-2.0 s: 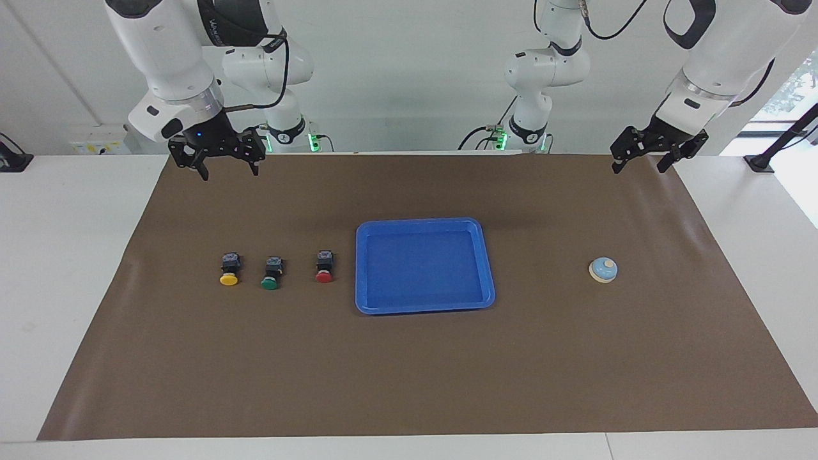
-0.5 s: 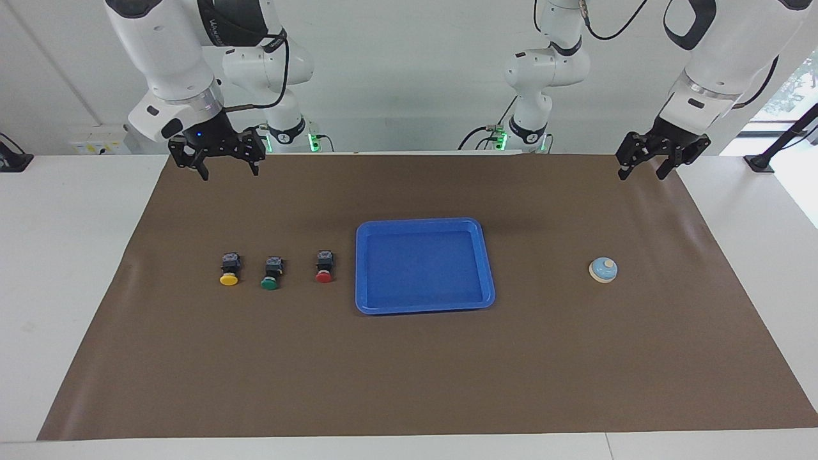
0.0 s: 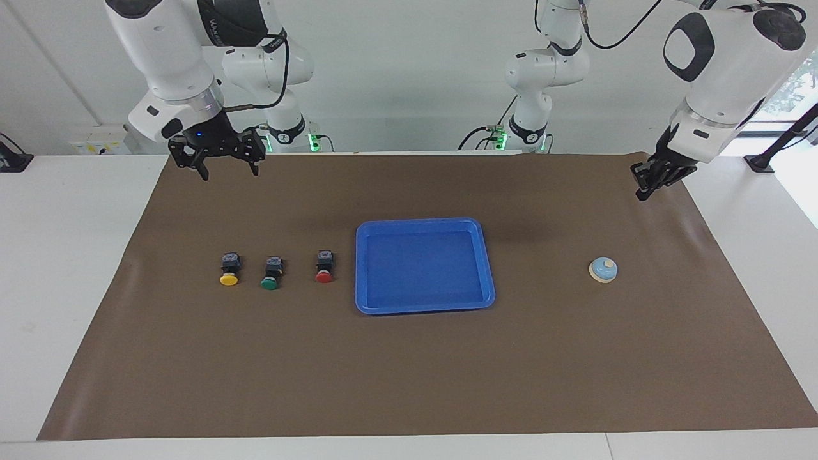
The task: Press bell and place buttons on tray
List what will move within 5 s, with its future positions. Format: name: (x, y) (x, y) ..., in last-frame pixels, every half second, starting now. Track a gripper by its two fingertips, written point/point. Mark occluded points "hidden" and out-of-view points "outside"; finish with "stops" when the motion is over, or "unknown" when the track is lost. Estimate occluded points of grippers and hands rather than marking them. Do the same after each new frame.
robot's left gripper: (643, 196)/(643, 196) (639, 237)/(639, 237) (629, 258)/(630, 258) (620, 265)/(620, 265) (616, 267)/(616, 267) (635, 235)/(647, 234) (624, 191)/(662, 188) (624, 174)/(663, 172) (617, 170)/(656, 169) stops
robot's right gripper: (208, 176)/(254, 172) (208, 176)/(254, 172) (208, 176)/(254, 172) (208, 176)/(254, 172) (208, 176)/(254, 172) (208, 176)/(254, 172) (208, 176)/(254, 172) (208, 176)/(254, 172) (208, 176)/(254, 172) (208, 176)/(254, 172) (176, 180)/(221, 180)

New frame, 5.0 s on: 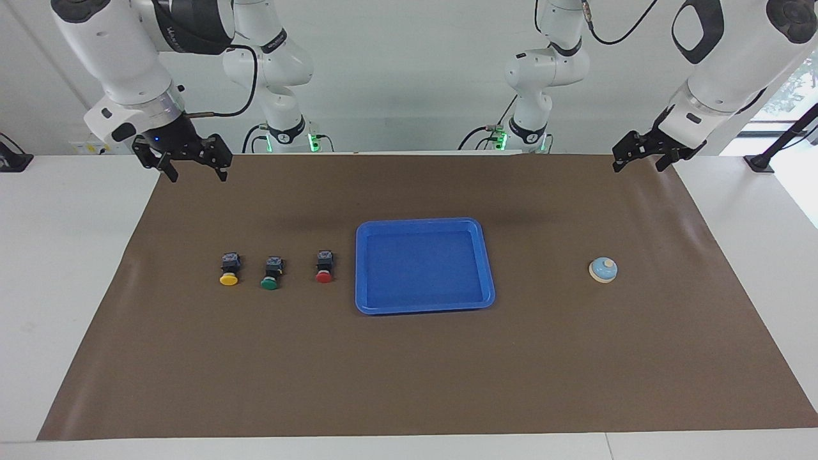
yellow push button: (230, 268) (230, 268) (230, 268) (230, 268) (230, 268) (231, 267) (271, 261) (377, 246) (376, 263) stops
robot's right gripper: (177, 178)/(222, 178) (169, 223)/(210, 224) (196, 253)/(234, 251) (208, 263)/(244, 256) (220, 266)/(247, 262) (225, 266)/(241, 263) (302, 251)/(318, 249) (376, 243)/(391, 243) (368, 261)/(382, 261) (356, 252)/(390, 252) (289, 254)/(327, 252)

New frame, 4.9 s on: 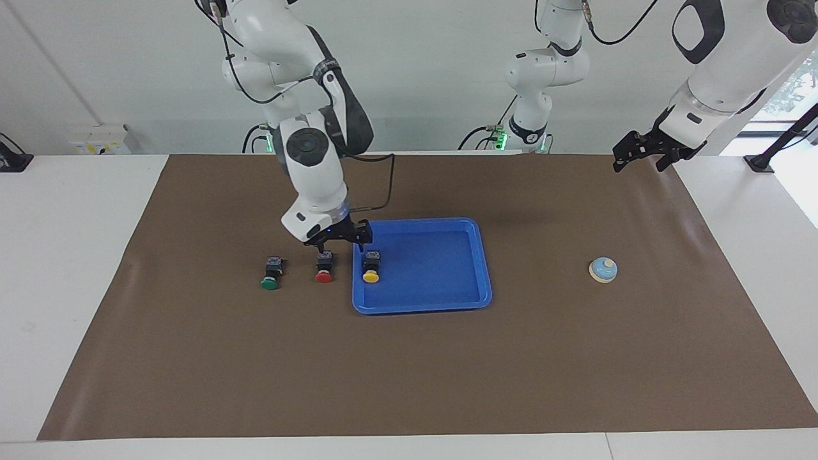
green push button: (272, 272) (272, 272) (272, 272) (272, 272) (271, 272) (296, 269) (386, 255) (400, 259) (400, 268) (404, 266) (406, 264)
robot's right gripper: (307, 252)/(343, 250) (261, 260)/(297, 258) (251, 262)/(285, 260) (254, 265)/(284, 264) (266, 270)/(281, 269) (315, 258)/(331, 257) (388, 247)/(404, 246) (392, 263)/(407, 262) (396, 262)/(410, 261) (385, 255)/(418, 253) (318, 258)/(355, 258)

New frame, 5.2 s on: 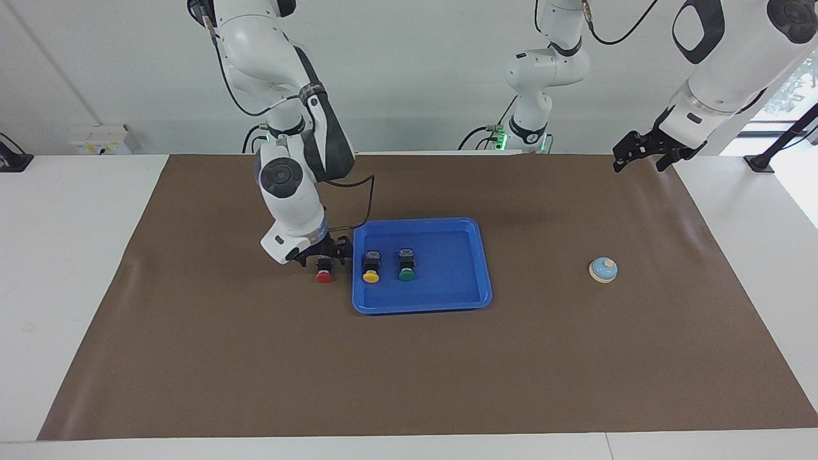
red push button: (325, 267) (325, 267) (324, 267) (347, 259) (392, 254) (435, 255) (438, 262) stops
robot's right gripper: (306, 263)/(342, 262) (306, 264)/(340, 262) (311, 262)/(337, 261) (325, 259)/(340, 257) (414, 238)/(430, 236) (430, 251)/(445, 250) (430, 259)/(445, 257) (426, 258)/(447, 256) (410, 248)/(445, 245) (323, 211)/(364, 208) (256, 184)/(300, 181)

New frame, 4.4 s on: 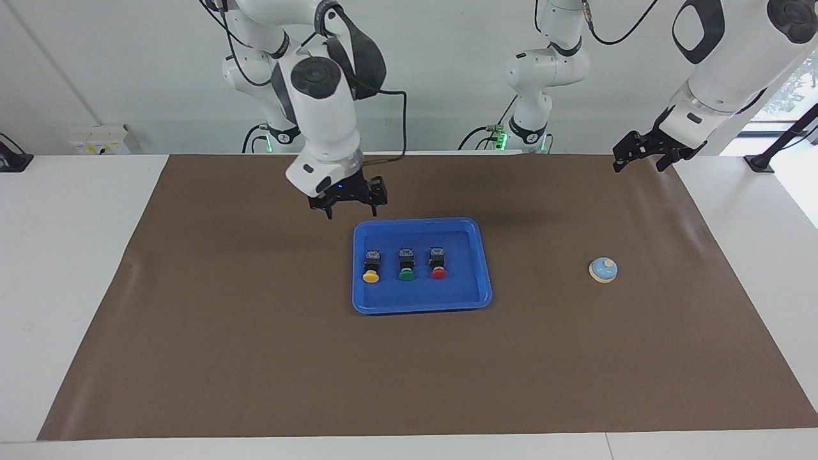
robot's left gripper: (619, 168)/(659, 167) (619, 168)/(659, 167) (619, 168)/(659, 167) (619, 168)/(659, 167) (619, 168)/(659, 167) (619, 168)/(659, 167) (619, 168)/(659, 167) (635, 183)/(654, 181) (638, 216)/(639, 216) (625, 250)/(625, 250) (615, 261)/(616, 261)
robot's right gripper: (334, 217)/(375, 214) (266, 186)/(309, 184) (199, 182)/(243, 181) (189, 180)/(233, 181) (187, 181)/(230, 182) (184, 181)/(227, 182) stops

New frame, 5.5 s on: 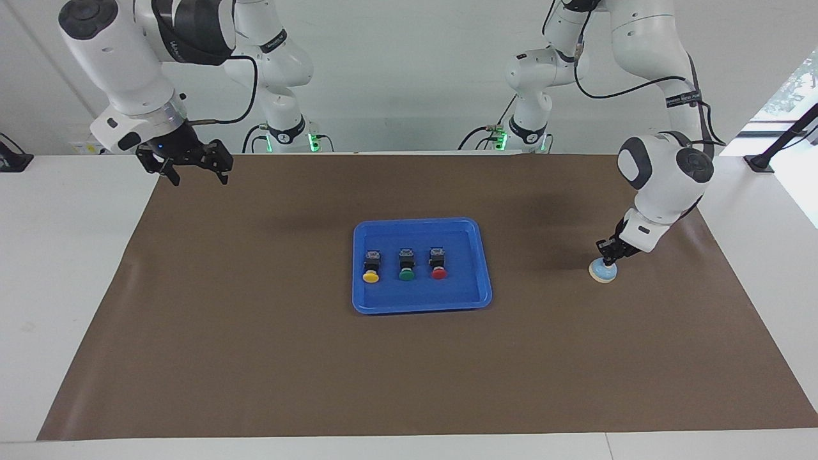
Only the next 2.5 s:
robot's left gripper: (610, 263)/(610, 263) (620, 245)/(633, 243) (623, 193)/(661, 188) (624, 177)/(662, 172) (618, 189)/(655, 184) (623, 190)/(661, 186)

